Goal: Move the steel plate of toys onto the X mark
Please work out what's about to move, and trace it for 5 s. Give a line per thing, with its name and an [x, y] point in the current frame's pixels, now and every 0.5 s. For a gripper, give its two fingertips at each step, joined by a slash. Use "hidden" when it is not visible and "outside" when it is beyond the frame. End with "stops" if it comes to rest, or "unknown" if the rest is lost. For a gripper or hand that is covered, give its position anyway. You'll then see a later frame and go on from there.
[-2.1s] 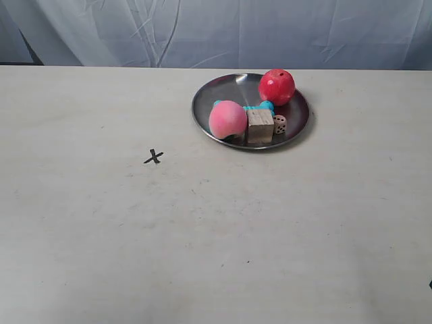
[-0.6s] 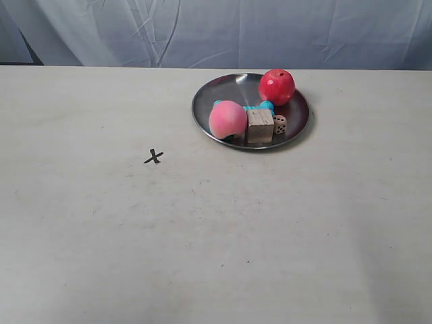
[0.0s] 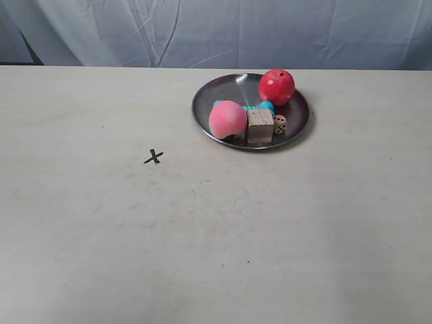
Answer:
robot's left gripper: outside outside outside outside [134, 53]/[134, 53] [162, 23]/[162, 23] [185, 71]/[186, 68] [192, 94]/[200, 82] [187, 107]/[196, 95] [188, 109]/[198, 98] [190, 111]/[200, 101]
robot's right gripper: outside [347, 116]/[347, 116] [290, 116]/[290, 116] [294, 98]/[294, 98] [311, 117]/[311, 117] [306, 104]/[306, 104] [320, 86]/[320, 86] [317, 102]/[332, 109] [315, 98]/[334, 108] [297, 104]/[312, 117] [283, 106]/[298, 118]

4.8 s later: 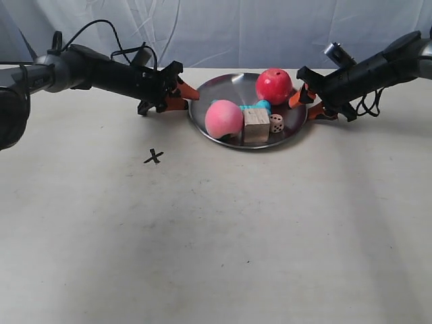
round steel plate: [248, 111] [249, 111] [244, 111] [245, 109] [248, 112] [248, 117] [242, 116] [235, 116] [228, 121] [221, 118] [213, 112]
red toy apple: [274, 86] [273, 85] [270, 87] [274, 83] [279, 88] [279, 92] [276, 93] [270, 93] [262, 97] [256, 94] [250, 88]
pink toy peach: [224, 119] [225, 121] [217, 120] [214, 118] [216, 121] [216, 124] [210, 124] [202, 125] [194, 132] [187, 128] [179, 121]
wooden cube: [257, 126] [257, 126] [249, 127] [245, 126] [248, 131] [248, 134] [242, 135] [234, 137] [227, 143] [220, 139] [213, 133]
small wooden die: [276, 124] [277, 122] [270, 124] [267, 125] [270, 130] [270, 135] [265, 137] [257, 139] [249, 144] [243, 140] [237, 134]
turquoise toy bone: [242, 109] [242, 109] [236, 110] [238, 107] [241, 110] [241, 114] [236, 113] [228, 113] [221, 119] [214, 116] [208, 110]
robot's left gripper: [189, 109]/[199, 99] [190, 113]/[200, 105] [183, 120]/[193, 113] [194, 108]/[196, 107] [196, 111]/[198, 109] [194, 111]/[196, 109] [192, 103]/[194, 102] [181, 107]/[183, 106] [172, 115]/[174, 114] [166, 112]/[168, 111] [160, 107]/[162, 106]
robot's right gripper: [286, 106]/[301, 118] [282, 106]/[298, 119] [278, 109]/[293, 121] [281, 120]/[287, 125] [285, 125]/[292, 131] [285, 130]/[292, 137] [282, 131]/[290, 139] [271, 135]/[280, 143] [267, 139]/[275, 146] [263, 135]/[271, 142] [260, 128]/[267, 135]

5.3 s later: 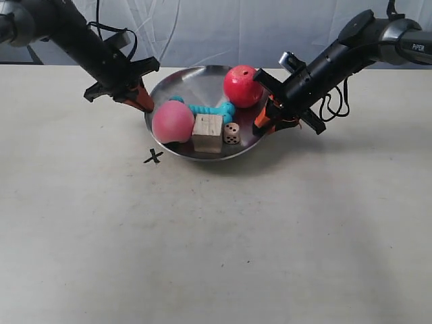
round steel plate: [207, 113] [192, 119] [170, 132] [154, 144] [150, 156] [151, 163] [155, 161] [149, 168] stops
red toy apple: [244, 86] [229, 90] [205, 99] [190, 111] [187, 126] [188, 133] [192, 132] [183, 126] [129, 126] [109, 134] [132, 135]
pink toy peach: [173, 122] [155, 133] [130, 156] [113, 175] [109, 186] [111, 189] [116, 185] [108, 182] stops
wooden cube: [207, 134] [194, 143] [172, 162] [155, 180] [151, 192] [153, 195] [157, 192] [149, 192] [149, 190] stops
small wooden die: [232, 133] [219, 142] [198, 158] [183, 179] [177, 198] [179, 200] [182, 197] [176, 193] [177, 189] stops
turquoise toy bone: [202, 111] [186, 118] [162, 134] [145, 148] [141, 160] [142, 166] stops
robot's left gripper: [151, 108]/[153, 107] [131, 118]/[134, 117] [103, 145]/[106, 145] [80, 147]/[84, 146] [81, 174]/[84, 173] [82, 168]/[85, 168] [84, 167]/[87, 166] [72, 170]/[86, 168] [52, 152]/[71, 149] [28, 111]/[42, 106] outside
robot's right gripper: [252, 129]/[259, 135] [241, 136]/[249, 141] [220, 149]/[228, 153] [205, 163]/[213, 166] [207, 184]/[214, 187] [204, 177]/[213, 182] [195, 173]/[217, 183] [194, 173]/[216, 183] [196, 167]/[219, 176] [204, 150]/[227, 157] [274, 116]/[274, 116]

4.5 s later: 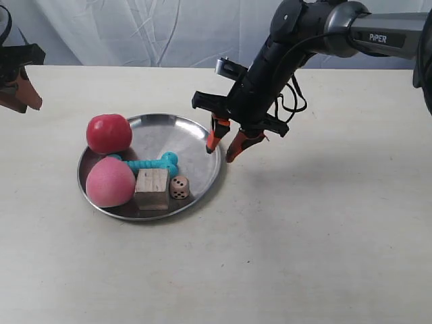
red toy apple: [109, 134] [132, 135] [148, 136] [138, 137] [142, 138] stops
robot's left gripper: [28, 111]/[42, 106] outside outside outside outside outside outside outside outside outside outside
robot's right gripper: [204, 150]/[227, 157] [274, 116]/[274, 116] [387, 92]/[387, 93] outside outside outside outside stops

